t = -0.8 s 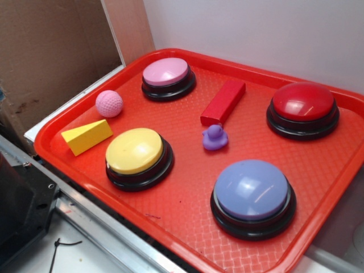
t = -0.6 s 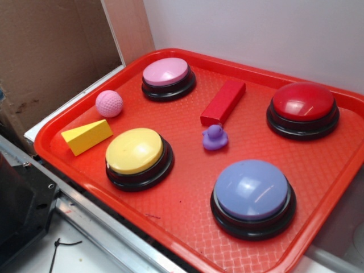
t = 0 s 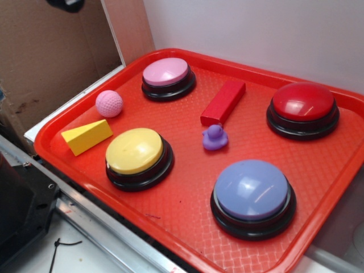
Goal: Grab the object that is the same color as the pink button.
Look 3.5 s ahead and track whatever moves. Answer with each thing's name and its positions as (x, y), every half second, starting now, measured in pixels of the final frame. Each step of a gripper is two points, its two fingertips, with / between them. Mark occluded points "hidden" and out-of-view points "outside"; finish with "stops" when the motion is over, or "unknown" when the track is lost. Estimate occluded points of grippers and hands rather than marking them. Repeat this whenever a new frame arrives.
pink dimpled ball: (109, 104) (109, 104) (109, 104) (109, 105) (108, 107) (97, 95) (80, 74) (67, 57)
robot's right gripper: outside/(71, 6) (72, 39)/(103, 57) (73, 66)/(97, 82) (92, 83)/(117, 97) (87, 102)/(111, 118) (91, 108)/(111, 121) (90, 104)/(105, 113) (53, 52)/(70, 56)

